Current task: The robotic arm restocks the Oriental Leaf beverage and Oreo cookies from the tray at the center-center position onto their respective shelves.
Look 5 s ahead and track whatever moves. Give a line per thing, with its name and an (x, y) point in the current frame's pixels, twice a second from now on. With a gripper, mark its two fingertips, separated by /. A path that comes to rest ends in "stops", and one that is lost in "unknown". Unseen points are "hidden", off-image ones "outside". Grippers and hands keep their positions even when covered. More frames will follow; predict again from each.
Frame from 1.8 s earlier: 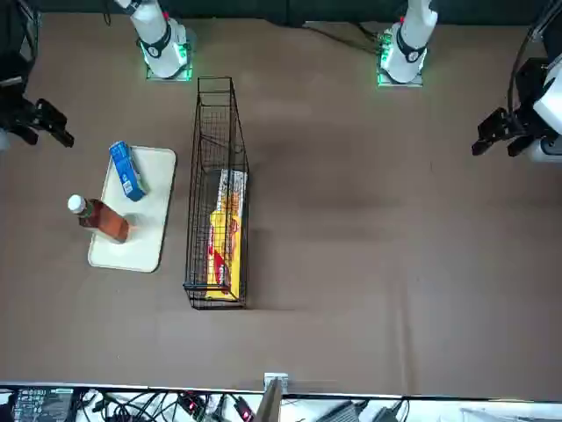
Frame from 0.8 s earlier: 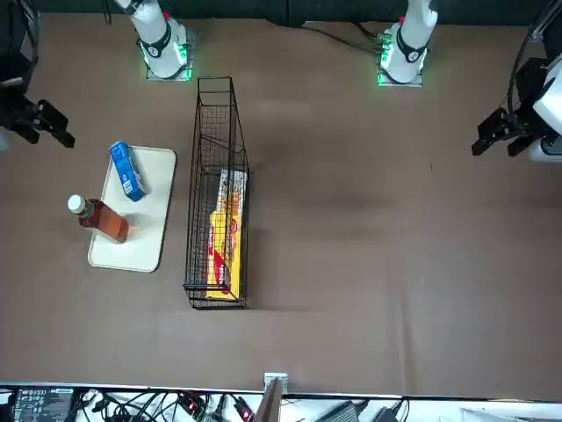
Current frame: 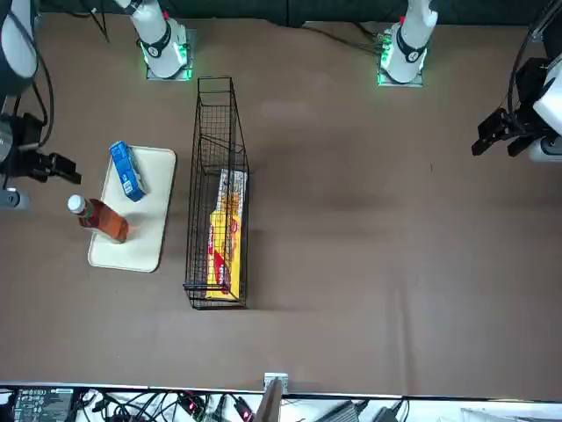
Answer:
left gripper: (79, 183)/(81, 178) (76, 207)/(77, 201) (80, 211)/(81, 204) (83, 216)/(84, 208) (87, 216)/(89, 207) (90, 215)/(94, 205) (91, 215)/(97, 204) (92, 215)/(98, 204) stops

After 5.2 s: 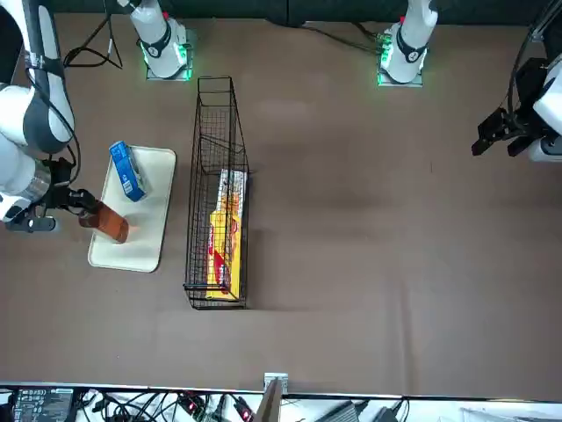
amber tea bottle with white cap: (101, 220) (105, 218) (110, 216) (113, 210) (117, 197) (128, 188) (140, 178) (156, 174) (174, 170) (185, 169) (196, 171)
left gripper: (96, 214)/(101, 206) (96, 212)/(101, 204) (96, 210)/(102, 202) (95, 203)/(100, 195) (92, 188)/(97, 180) (100, 180)/(105, 171) (108, 172)/(112, 162) (127, 168)/(131, 159) (148, 164)/(151, 157) (159, 164)/(163, 156) (172, 166)/(175, 159)

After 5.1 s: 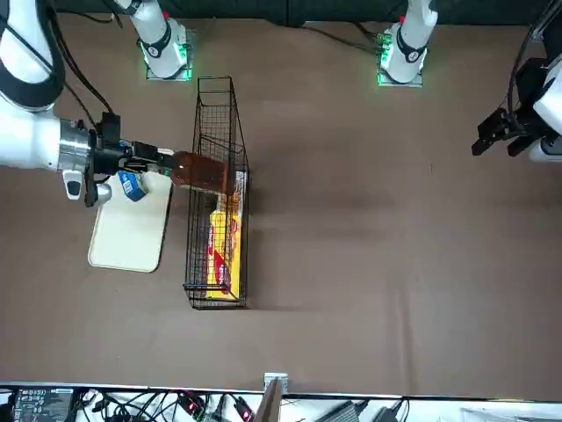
amber tea bottle with white cap: (198, 171) (205, 174) (210, 173) stops
left gripper: (174, 166)/(177, 159) (184, 169)/(187, 162) (191, 167)/(193, 160) (191, 167)/(195, 160) (196, 166)/(198, 159) (195, 168)/(198, 161) (192, 173)/(195, 161) (185, 176)/(190, 161) (162, 171)/(168, 161) (145, 171)/(149, 163) (132, 174)/(136, 168)

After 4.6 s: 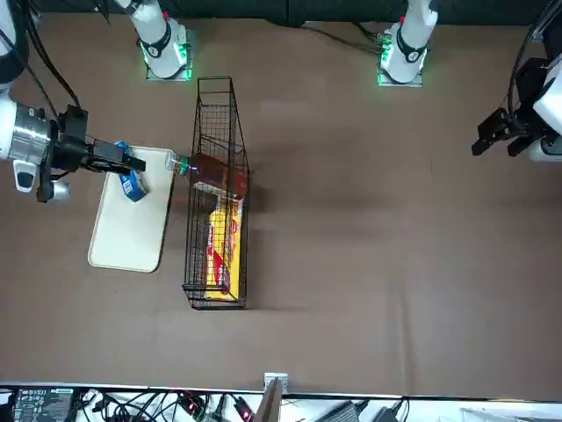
left gripper: (142, 171)/(146, 164) (130, 175)/(134, 169) (120, 178)/(125, 172) (119, 178)/(126, 170) (122, 178)/(133, 168) (126, 178)/(139, 170) (126, 178)/(140, 171) (126, 177)/(140, 170) (126, 177)/(140, 170) (128, 177)/(143, 170) (128, 179)/(142, 175)

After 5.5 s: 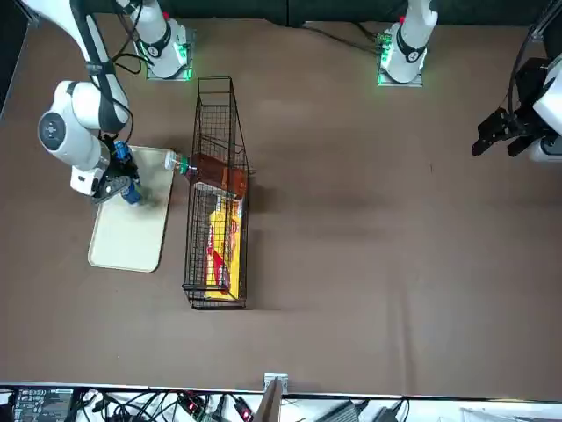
blue Oreo box: (126, 172) (106, 178) (103, 177) (106, 174) (118, 153) (143, 160) (165, 159) (187, 159) (202, 159) (203, 163) (204, 166)
left gripper: (125, 182)/(139, 178) (104, 184)/(120, 182) (100, 181)/(117, 183) (104, 177)/(122, 184) (119, 158)/(133, 166) (142, 167)/(158, 175) (164, 167)/(179, 174) (186, 167)/(200, 174) (201, 168)/(215, 175) (201, 173)/(216, 179) (202, 177)/(217, 183)

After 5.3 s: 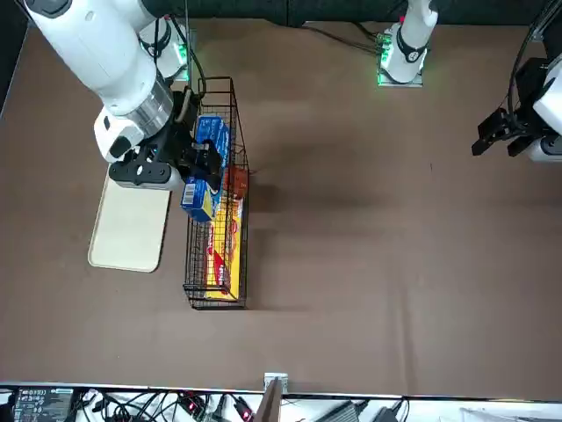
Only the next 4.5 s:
blue Oreo box: (205, 168) (205, 171) (205, 172) (205, 171) (202, 169) (203, 169) (204, 169) (210, 174) (216, 178) (216, 178)
left gripper: (203, 180)/(218, 186) (203, 182)/(218, 188) (203, 183)/(218, 189) (202, 182)/(217, 188) (200, 181)/(215, 187) (201, 181)/(215, 187) (203, 180)/(217, 187) (203, 180)/(223, 185) (201, 179)/(225, 183) (188, 173)/(209, 177)

